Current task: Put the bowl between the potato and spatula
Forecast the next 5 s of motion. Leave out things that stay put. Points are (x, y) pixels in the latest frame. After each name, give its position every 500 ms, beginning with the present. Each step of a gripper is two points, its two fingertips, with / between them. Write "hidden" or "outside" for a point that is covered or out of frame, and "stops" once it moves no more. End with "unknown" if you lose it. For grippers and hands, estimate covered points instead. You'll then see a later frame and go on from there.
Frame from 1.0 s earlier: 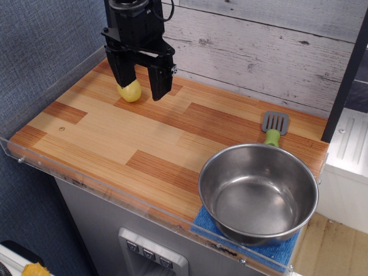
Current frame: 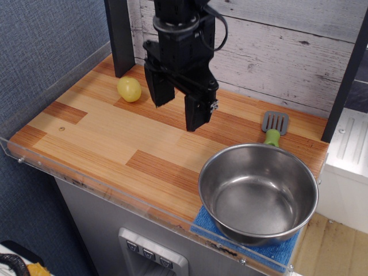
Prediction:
steel bowl: (258, 194) (258, 194) (258, 194) (257, 195) (259, 194) (250, 161) (210, 78) (198, 89) (197, 106) (194, 112) (194, 112)
black robot gripper: (163, 105)/(195, 129) (175, 126)/(205, 156) (191, 163)/(212, 193) (201, 182)/(211, 193) (211, 172)/(219, 180) (204, 139)/(212, 145) (164, 70)/(172, 74) (157, 87)/(166, 90) (156, 100)/(165, 105) (152, 100)/(167, 107) (138, 89)/(167, 102)

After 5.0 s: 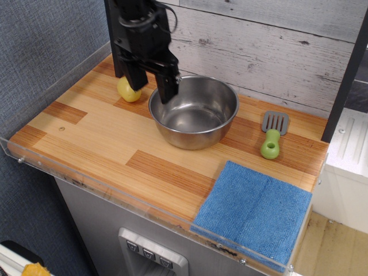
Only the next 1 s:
black robot gripper: (138, 89)/(167, 102) (132, 88)/(164, 102) (132, 96)/(166, 113)

